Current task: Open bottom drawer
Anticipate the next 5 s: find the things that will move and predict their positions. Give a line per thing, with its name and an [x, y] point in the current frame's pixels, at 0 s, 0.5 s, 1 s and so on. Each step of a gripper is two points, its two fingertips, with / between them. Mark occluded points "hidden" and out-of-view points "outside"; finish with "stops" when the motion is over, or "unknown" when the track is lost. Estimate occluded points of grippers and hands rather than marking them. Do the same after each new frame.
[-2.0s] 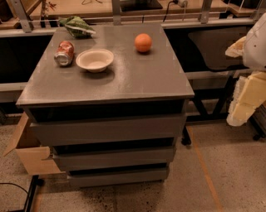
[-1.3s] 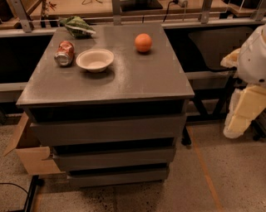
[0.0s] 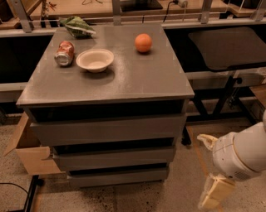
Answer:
robot gripper: [198, 137]/[202, 208] [193, 142]/[198, 210] [186, 152]/[191, 210] [176, 164]/[183, 210] [169, 173]/[176, 210] [164, 178]/[172, 210] [162, 176]/[168, 210] [158, 176]/[164, 210] [152, 173]/[157, 210] [147, 171]/[152, 208] [145, 170]/[150, 207]

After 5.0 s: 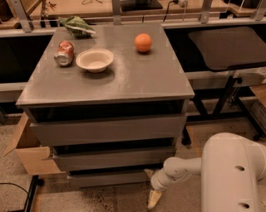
gray drawer: [118, 176] [118, 176] [118, 176] [118, 176] [118, 177] [118, 179] [118, 181] [120, 187] [121, 192] stops
robot gripper: [145, 170]/[150, 207] [144, 167]/[148, 203] [143, 165]/[147, 200] [141, 166]/[144, 197] [140, 168]/[142, 194] [139, 172]/[141, 190] [138, 175]/[139, 186] [140, 189]/[142, 201] [142, 201]/[144, 210] stops

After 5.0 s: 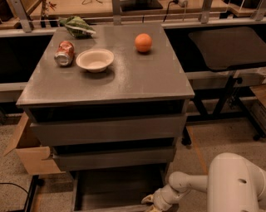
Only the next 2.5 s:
robot gripper: [142, 202]/[145, 210] [143, 202]/[146, 210] [145, 198]/[149, 210] [149, 192]/[153, 210] [158, 189]/[162, 210] [164, 187]/[168, 210]

